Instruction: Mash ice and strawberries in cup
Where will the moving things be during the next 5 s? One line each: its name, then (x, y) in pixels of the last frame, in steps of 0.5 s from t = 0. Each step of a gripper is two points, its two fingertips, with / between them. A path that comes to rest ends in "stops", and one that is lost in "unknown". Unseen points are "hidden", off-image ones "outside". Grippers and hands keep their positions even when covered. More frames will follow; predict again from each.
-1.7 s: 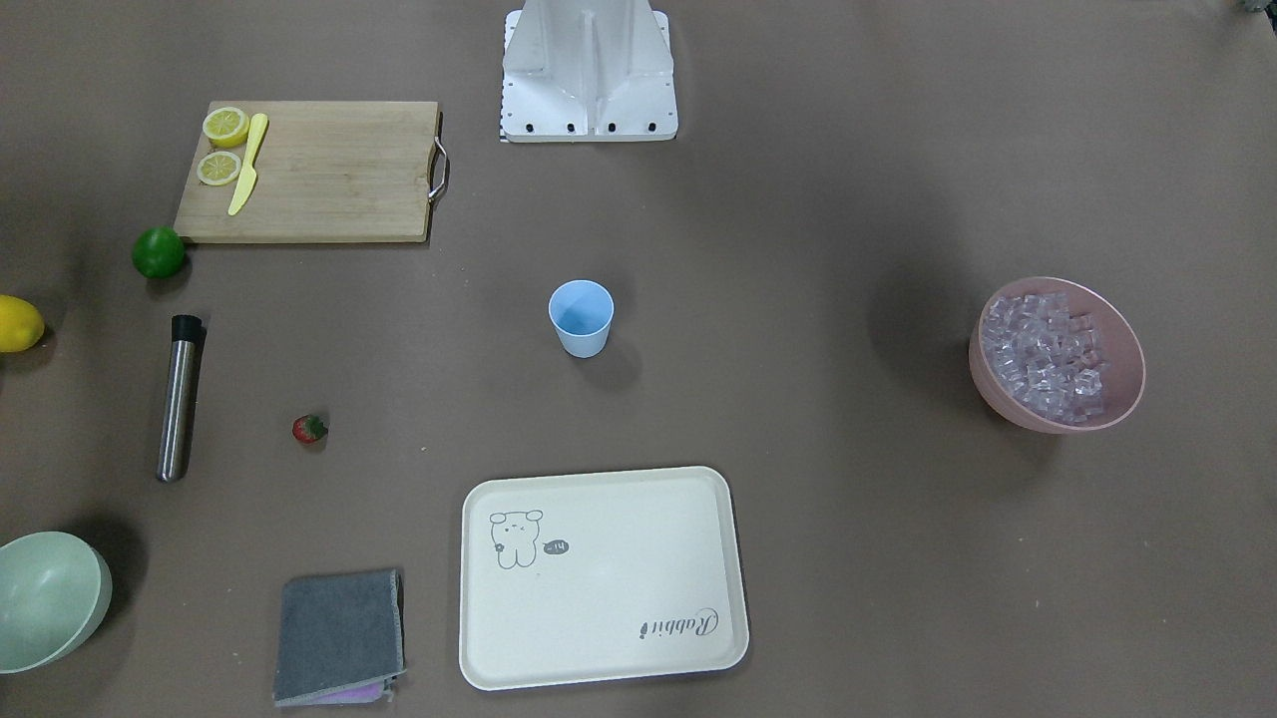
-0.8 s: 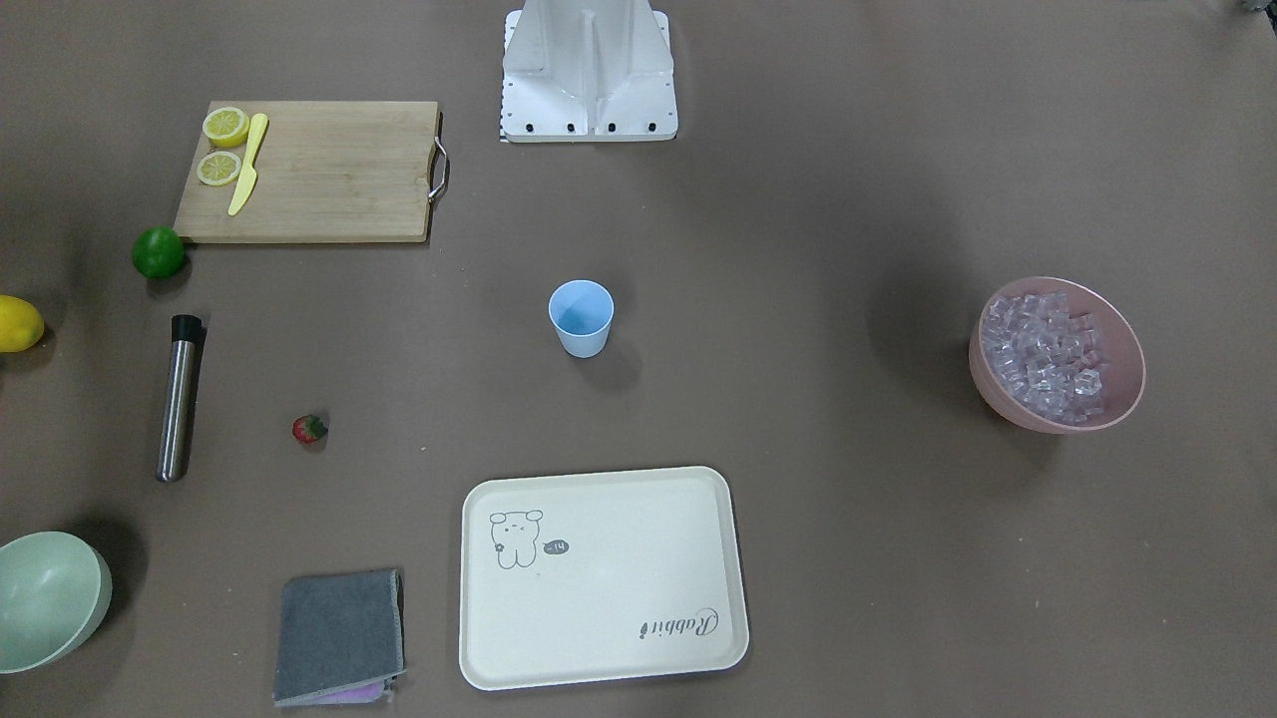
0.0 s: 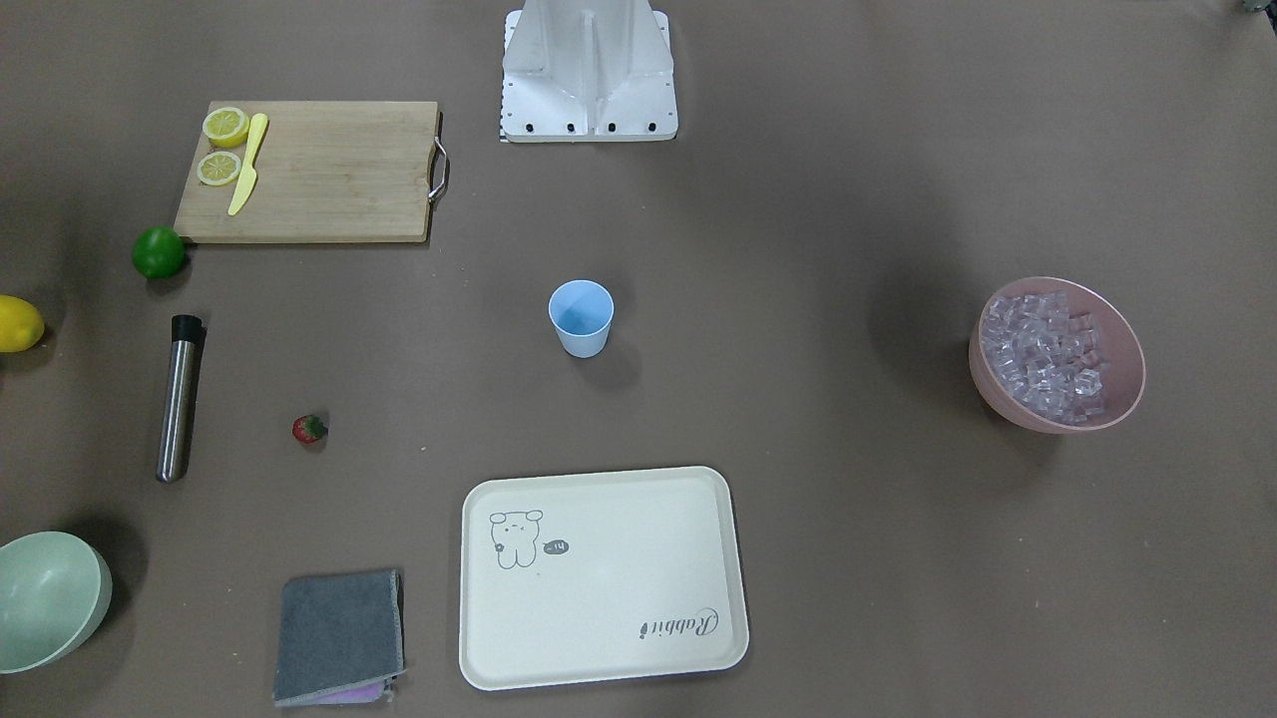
robot's left gripper: outside outside outside outside (1186, 363)/(1110, 351) (1124, 391)/(1054, 379) (1112, 397)/(1043, 386) (1091, 401)/(1024, 390) (1066, 400)/(1036, 395) (1045, 388)/(1044, 388) (1066, 391)/(1036, 384)

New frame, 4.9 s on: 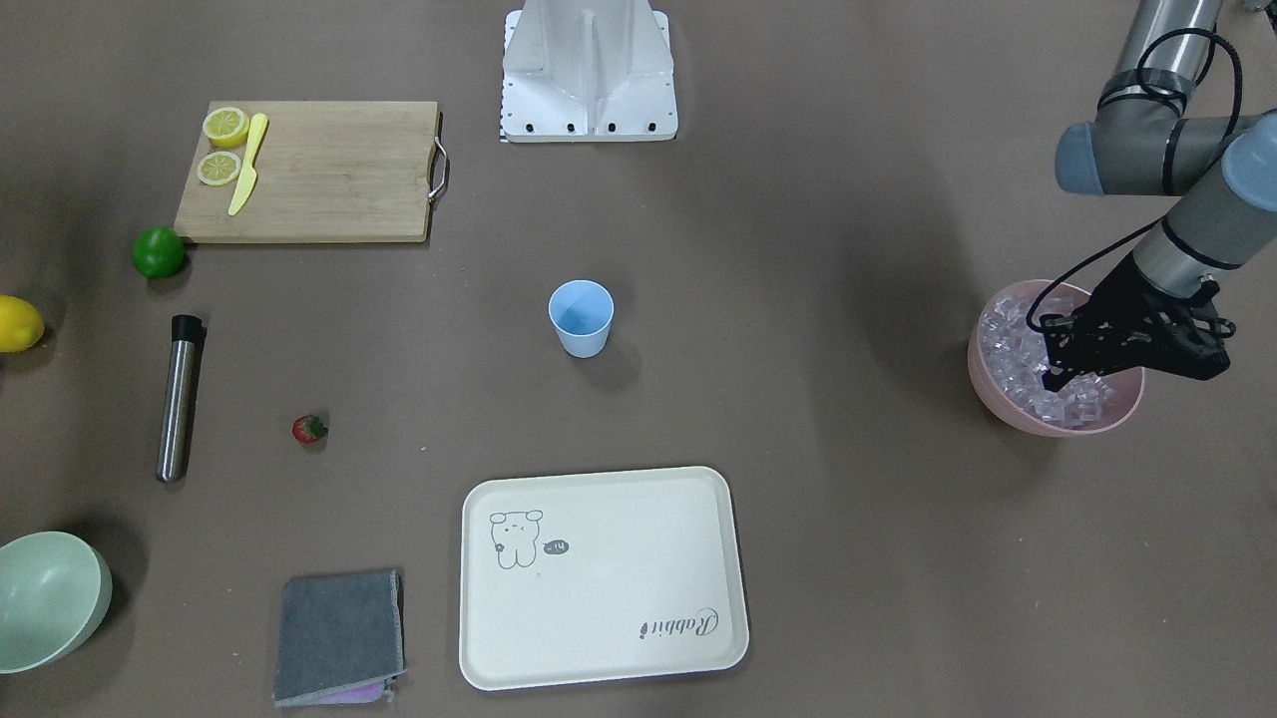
clear ice cube: (1045, 401) (1045, 401) (1044, 401) (1044, 401) (1046, 393) (1049, 386) (1034, 379) (923, 378) (811, 377) (723, 361) (647, 337)
robot's left gripper: (1052, 388)/(1046, 386) (1094, 394)/(1027, 380) (1084, 401)/(1016, 387) (1065, 403)/(1019, 393) (1049, 399)/(1029, 395) (1054, 389)/(1034, 384) (1058, 379)/(1037, 372) (984, 385)/(963, 375) (836, 381)/(815, 371) (706, 351)/(686, 341) (611, 315)/(592, 304)

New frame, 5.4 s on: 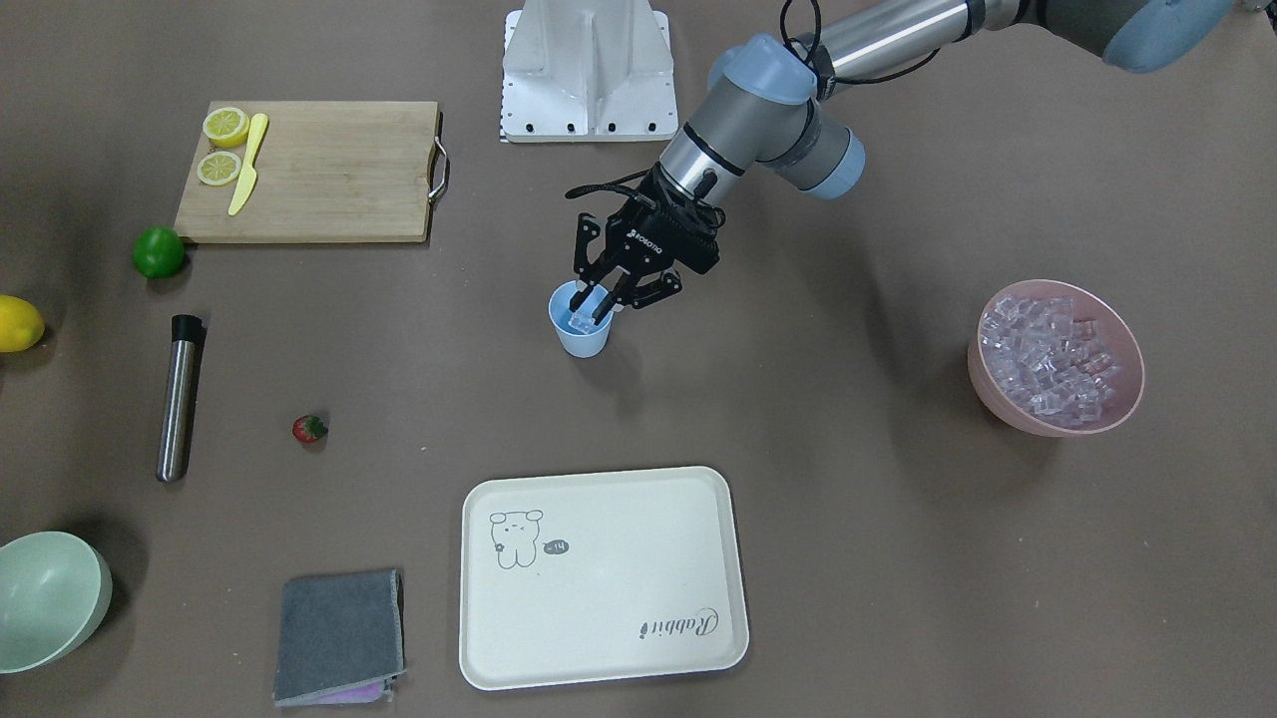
robot's left gripper: (592, 321)/(574, 310) (588, 317)/(570, 306) (589, 313)/(566, 298) (612, 313)/(559, 277) (723, 355)/(677, 323) (872, 366)/(825, 323) (1016, 371)/(971, 325) (1053, 368)/(1014, 330) (1058, 372)/(1024, 341) (1029, 375)/(997, 346) (1027, 370)/(995, 342)

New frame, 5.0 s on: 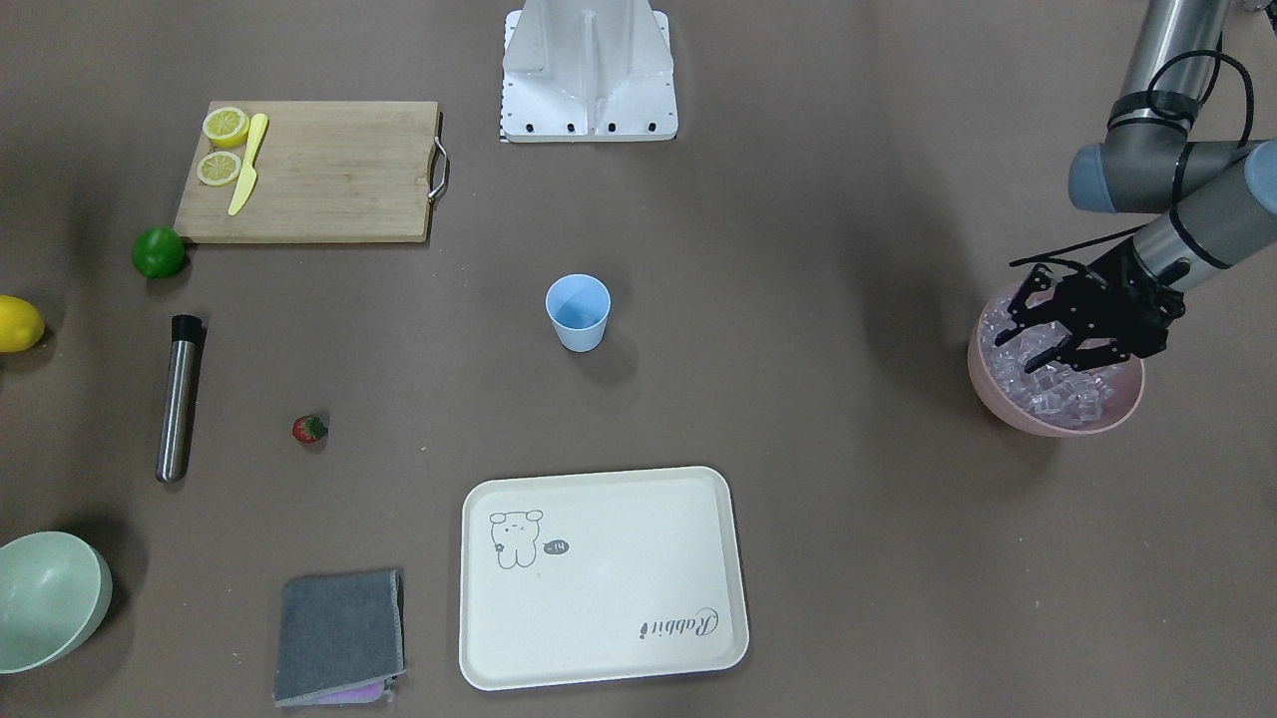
clear ice cube: (1036, 349) (1036, 349) (1036, 349) (1036, 349) (1036, 349) (1036, 349) (1036, 350) (1037, 350) (1032, 336) (1020, 337) (919, 345)
robot's left gripper: (1027, 370)/(995, 342) (1016, 357)/(1008, 350) (1021, 351)/(1021, 350) (1046, 362)/(1019, 339) (1074, 373)/(1017, 330) (1075, 371)/(1018, 329) (1067, 368)/(1017, 331) (1048, 361)/(1027, 345) (1041, 347)/(1022, 331) (1015, 353)/(997, 336) (940, 378)/(920, 359)

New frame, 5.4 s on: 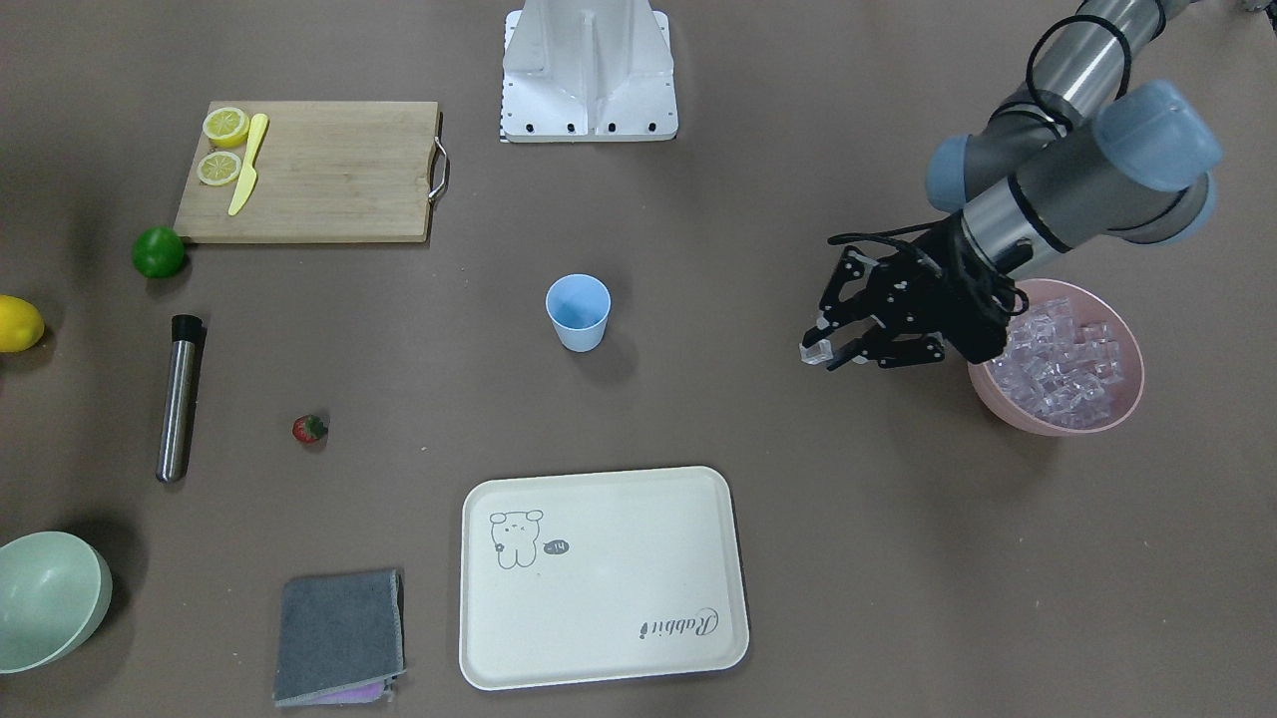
clear ice cube: (816, 353) (734, 327) (655, 303) (622, 295) (589, 287) (575, 289) (576, 299) (576, 310) stops
robot's left gripper: (829, 364)/(809, 345) (712, 329)/(693, 311) (623, 297)/(604, 281) (581, 284)/(562, 268) (580, 288)/(561, 272) (586, 295)/(567, 279) (616, 308)/(563, 263) (713, 365)/(655, 314) (833, 406)/(775, 351) (964, 419)/(904, 363) (1063, 426)/(1004, 372)

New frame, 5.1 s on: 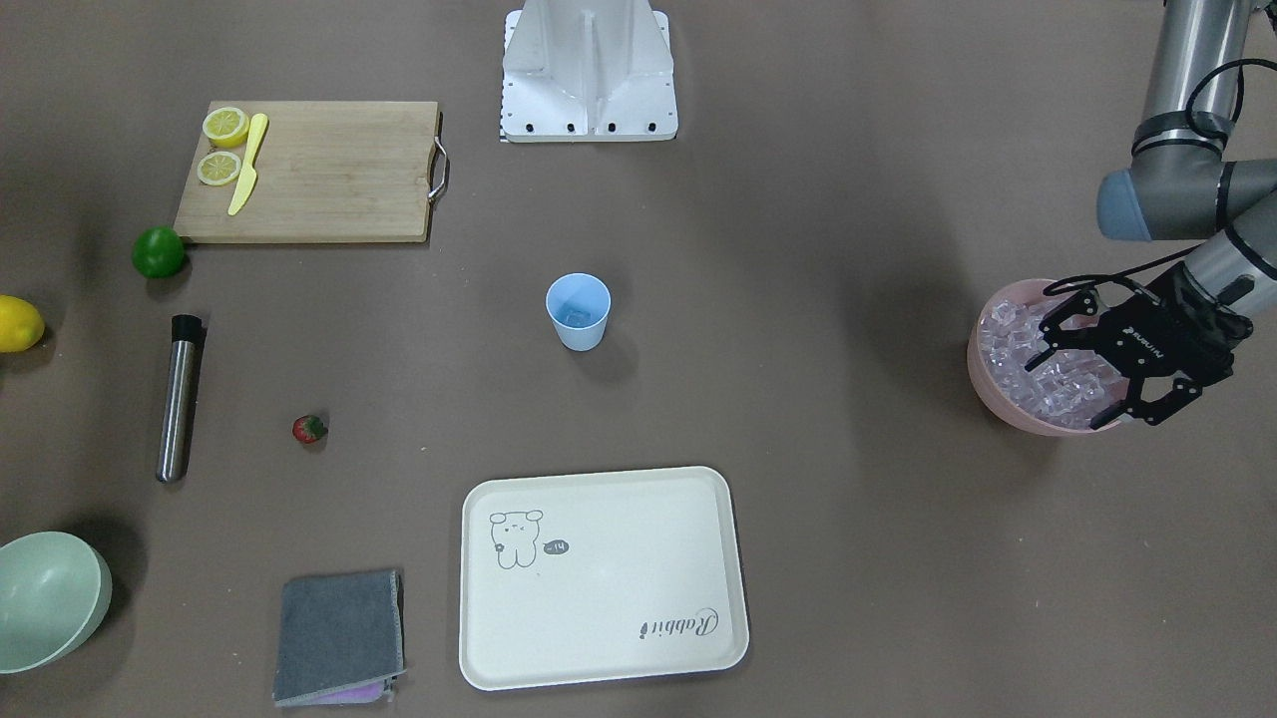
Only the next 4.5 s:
clear ice cube: (1036, 373) (1036, 373) (1036, 373) (1036, 373) (1036, 373) (1033, 372) (1030, 371) (1038, 368) (1006, 371) (962, 376)
robot's left gripper: (1085, 424)/(1025, 370) (1103, 411)/(1046, 360) (1093, 402)/(1039, 351) (1065, 396)/(1017, 344) (1057, 392)/(1012, 342) (1062, 396)/(1019, 345) (1040, 380)/(1023, 359) (1048, 373)/(1032, 353) (1030, 383)/(1014, 364) (950, 379)/(936, 364)

